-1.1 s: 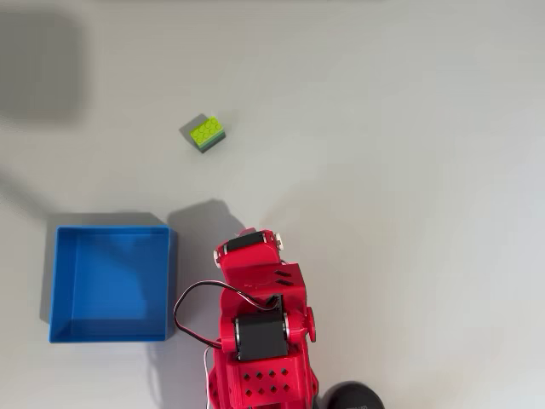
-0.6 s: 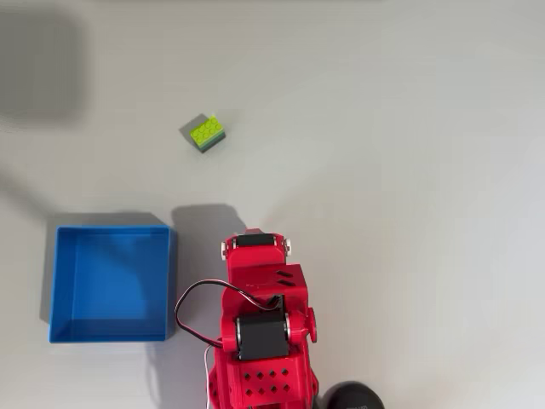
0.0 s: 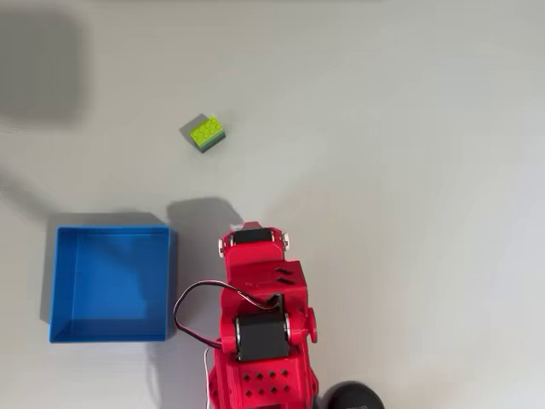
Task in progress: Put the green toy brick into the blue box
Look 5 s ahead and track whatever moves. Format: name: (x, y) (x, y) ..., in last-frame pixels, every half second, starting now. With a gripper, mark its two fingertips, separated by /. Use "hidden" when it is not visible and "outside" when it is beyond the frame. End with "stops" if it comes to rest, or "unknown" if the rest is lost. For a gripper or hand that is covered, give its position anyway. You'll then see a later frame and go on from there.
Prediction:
green toy brick: (208, 135) (208, 135) hidden hidden hidden hidden hidden hidden hidden (100, 288) (104, 291)
red robot gripper: (251, 222)/(252, 233) (247, 211)/(249, 225) (221, 152)/(228, 183) (206, 127)/(217, 160) (205, 126)/(216, 154) (203, 127)/(213, 148) (186, 126)/(196, 143) (139, 141)/(151, 158) (103, 192)/(116, 209) (95, 254)/(109, 273) (92, 280)/(112, 304)

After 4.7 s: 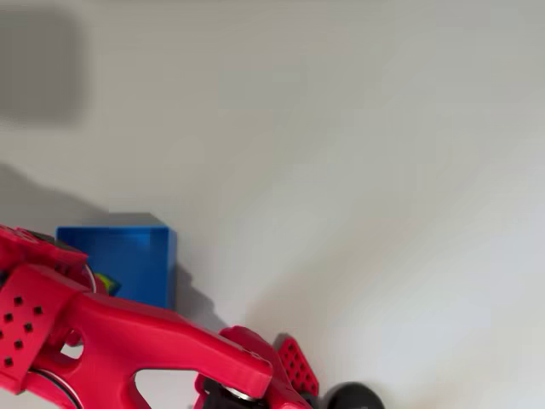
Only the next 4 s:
green toy brick: (100, 288) (106, 292) (110, 292) (112, 288) stops
red robot gripper: (92, 279)/(106, 298) (93, 280)/(115, 309) (96, 260)/(121, 291) (100, 227)/(125, 254) (149, 218)/(167, 241) (209, 216)/(217, 234) (255, 216)/(257, 227) stops

